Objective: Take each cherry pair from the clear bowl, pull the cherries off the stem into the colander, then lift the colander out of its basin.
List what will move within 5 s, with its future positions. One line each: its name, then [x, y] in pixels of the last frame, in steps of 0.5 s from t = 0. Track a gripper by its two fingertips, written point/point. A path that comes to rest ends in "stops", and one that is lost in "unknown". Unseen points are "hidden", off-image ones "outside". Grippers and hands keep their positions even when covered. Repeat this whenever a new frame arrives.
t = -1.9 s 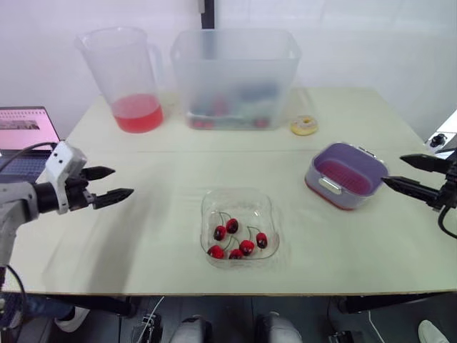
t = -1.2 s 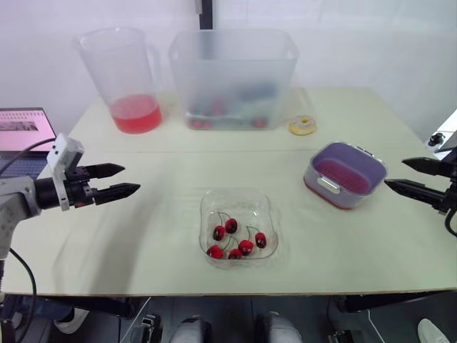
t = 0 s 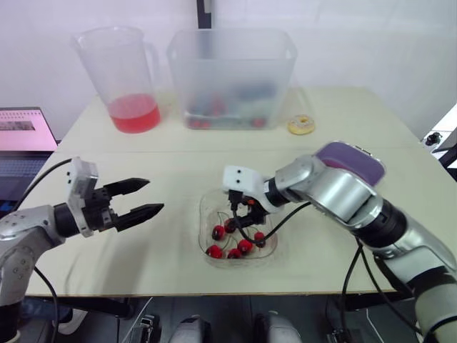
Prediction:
red cherry: [230, 226] [227, 222] [222, 220] [215, 224] [218, 221] [218, 224] [219, 227] [225, 209] [231, 159] [223, 144] [220, 140]
red cherry: [218, 233] [218, 233] [215, 232] [208, 235] [208, 231] [209, 234] [210, 237] [214, 222] [223, 171] [212, 157] [208, 152]
green forked stem: [222, 216] [217, 214] [211, 215] [205, 217] [208, 213] [209, 216] [209, 218] [214, 201] [220, 152] [214, 138] [212, 134]
left gripper: [150, 181]/[164, 205] [149, 177]/[165, 204] [155, 177]/[169, 204] [158, 178]/[171, 204] [159, 176]/[171, 202] [161, 176]/[174, 202] [164, 177]/[177, 202] [169, 163]/[183, 181] [174, 122]/[193, 128] [191, 118]/[211, 122] [202, 117]/[219, 121]
right gripper: [230, 208]/[228, 225] [228, 212]/[228, 225] [226, 213]/[225, 224] [216, 217]/[215, 239] [212, 214]/[213, 238] [216, 218]/[216, 235] [219, 221]/[220, 233] [229, 202]/[227, 214] [235, 153]/[232, 165] [227, 139]/[222, 150] [224, 134]/[218, 145]

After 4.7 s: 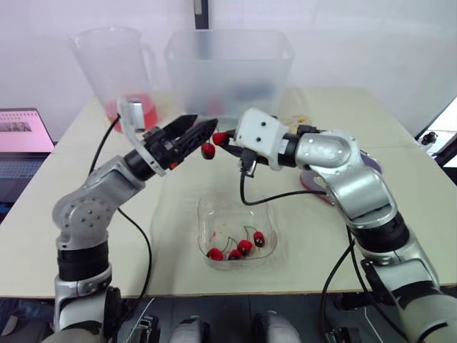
red cherry: [220, 139] [220, 140] [220, 142] [219, 146] [215, 159] [225, 163] [233, 177] [241, 191] [272, 172] [343, 157] [333, 174]
red cherry: [208, 151] [208, 153] [208, 155] [207, 159] [199, 169] [209, 171] [215, 176] [220, 181] [213, 169] [209, 166] [211, 161]
green forked stem: [212, 133] [213, 134] [213, 135] [213, 138] [208, 148] [216, 152] [222, 158] [228, 165] [222, 152] [216, 149] [218, 144]
left gripper: [198, 116]/[218, 120] [205, 118]/[219, 121] [213, 120]/[220, 123] [218, 125]/[221, 126] [218, 136]/[221, 139] [229, 139]/[233, 142] [235, 145]/[239, 147] [241, 151]/[245, 153] [233, 136]/[236, 139] [226, 133]/[230, 135] [228, 127]/[231, 129]
right gripper: [224, 133]/[218, 144] [224, 135]/[218, 146] [224, 137]/[218, 148] [224, 139]/[219, 151] [229, 138]/[222, 158] [225, 155]/[216, 166] [233, 170]/[225, 181] [241, 185]/[233, 196] [271, 167]/[266, 176] [344, 142]/[336, 152] [345, 117]/[326, 136]

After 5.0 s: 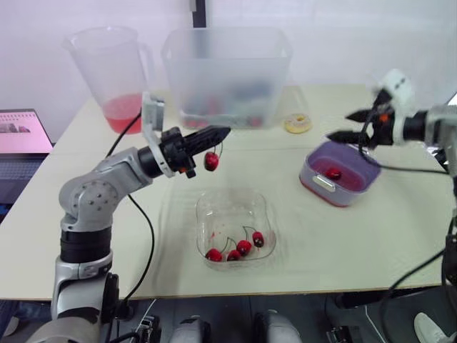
red cherry: [211, 161] [215, 159] [220, 158] [232, 155] [280, 149] [327, 144] [351, 166] [338, 181] [341, 182] hidden hidden
green forked stem: [218, 144] [223, 142] [228, 141] [231, 140] [227, 141] [224, 143] [220, 151] [203, 162] [159, 194] [138, 201] [133, 203]
left gripper: [228, 127]/[231, 129] [232, 125]/[235, 126] [236, 123]/[239, 124] [239, 121]/[242, 122] [237, 120]/[240, 121] [235, 119]/[238, 120] [232, 128]/[235, 130] [213, 142]/[216, 143] [161, 177]/[164, 178] [120, 175]/[123, 177] [126, 178]/[131, 187]
right gripper: [345, 117]/[326, 136] [300, 129]/[285, 144] [254, 141]/[245, 151] [227, 149]/[222, 156] [275, 145]/[270, 151] [323, 140]/[318, 146] [348, 155]/[340, 163] [326, 131]/[317, 158] [262, 136]/[273, 176] [257, 146]/[266, 186] [253, 170]/[259, 205]

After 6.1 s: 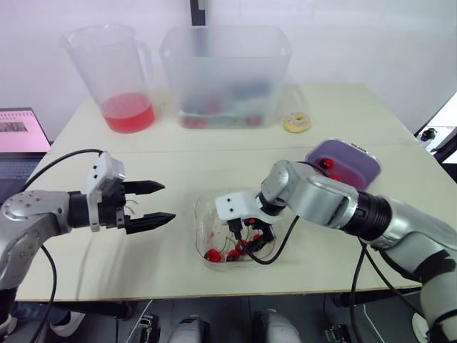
red cherry: [257, 240] [249, 231] [241, 222] [233, 212] [234, 217] [236, 215] [235, 216] [234, 217] [230, 165] [228, 127] [224, 135]
red cherry: [242, 247] [233, 238] [225, 229] [216, 220] [219, 223] [221, 222] [221, 223] [218, 228] [216, 177] [216, 141] [209, 145]
red cherry: [212, 255] [212, 253] [212, 251] [211, 249] [213, 252] [214, 249] [219, 247] [220, 243] stops
red cherry: [233, 256] [232, 252] [231, 248] [230, 244] [232, 248] [233, 248] [238, 244] stops
green forked stem: [249, 231] hidden hidden hidden [226, 207] [227, 205] [225, 206] [224, 209] [218, 156] [216, 118] [214, 123]
green forked stem: [227, 243] [225, 240] [223, 238] [221, 235] [224, 238] [225, 236] [229, 233] [231, 232] stops
clear square bowl: [235, 229] [234, 227] [234, 226] [233, 224] [234, 226] [237, 225] [239, 223] stops
left gripper: [165, 186]/[176, 215] [169, 184]/[180, 212] [173, 181]/[184, 210] [176, 179]/[189, 207] [183, 179]/[194, 207] [184, 177]/[194, 204] [185, 177]/[195, 205] [186, 177]/[196, 204] [192, 141]/[206, 157] [199, 111]/[216, 117] [213, 115]/[229, 123]
right gripper: [246, 228]/[243, 251] [239, 222]/[239, 241] [233, 215]/[234, 232] [226, 209]/[230, 222] [230, 203]/[228, 230] [232, 205]/[228, 229] [233, 209]/[232, 225] [234, 212]/[235, 224] [230, 158]/[228, 171] [228, 120]/[223, 134] [226, 127]/[219, 140]

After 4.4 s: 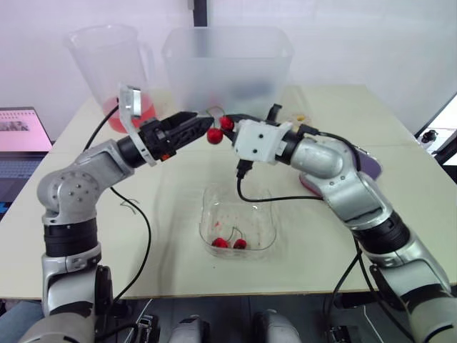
red cherry: [226, 123] [225, 134] [222, 136] [220, 137] [219, 143] [220, 150] [222, 156] [223, 161] [239, 175] [301, 163] [334, 164]
red cherry: [214, 136] [211, 145] [207, 148] [205, 151] [201, 154] [205, 163] [207, 167] [209, 170] [211, 171] [214, 170] [217, 165]
green forked stem: [214, 113] [215, 123] [213, 125] [212, 129] [212, 133] [213, 140] [214, 143] [216, 147] [218, 149] [220, 149] [223, 144]
left gripper: [198, 113]/[214, 119] [210, 113]/[226, 121] [216, 115]/[227, 122] [216, 115]/[221, 117] [216, 119]/[219, 121] [216, 127]/[220, 129] [219, 130]/[222, 132] [221, 134]/[224, 136] [223, 134]/[226, 136] [225, 133]/[228, 135] [227, 127]/[231, 128]
right gripper: [226, 116]/[222, 129] [227, 126]/[220, 140] [223, 128]/[215, 141] [220, 129]/[211, 145] [223, 124]/[212, 147] [230, 121]/[221, 135] [226, 135]/[218, 146] [222, 149]/[215, 157] [237, 168]/[230, 175] [299, 158]/[293, 164] [344, 128]/[329, 143]

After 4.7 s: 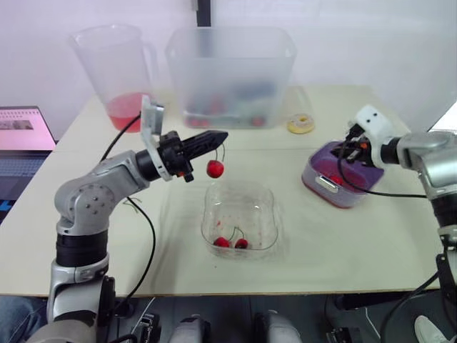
red cherry: [338, 151] [331, 173] hidden hidden hidden [333, 174] [333, 174] [331, 173] hidden hidden hidden
red cherry: [215, 169] [218, 162] [224, 158] [227, 156] [226, 165] [285, 156] [343, 157] [353, 173] [355, 180] [358, 180] [359, 181]
green forked stem: [221, 148] [224, 142] [230, 137] [233, 135] [232, 138] [229, 142] [227, 144] [208, 153] [165, 175] [134, 197] [126, 206]
left gripper: [226, 131]/[228, 134] [228, 124]/[232, 125] [234, 119]/[237, 120] [238, 116]/[241, 118] [239, 117]/[242, 119] [237, 118]/[240, 119] [234, 121]/[237, 123] [213, 132]/[216, 134] [165, 157]/[168, 158] [130, 174]/[133, 177] [142, 173]/[151, 187]
right gripper: [336, 146]/[330, 152] [349, 116]/[328, 137] [269, 134]/[257, 152] [221, 146]/[215, 159] [222, 158]/[217, 164] [282, 151]/[276, 156] [341, 152]/[334, 156] [333, 128]/[323, 143] [277, 127]/[280, 157] [254, 139]/[263, 172] [259, 150]/[262, 183]

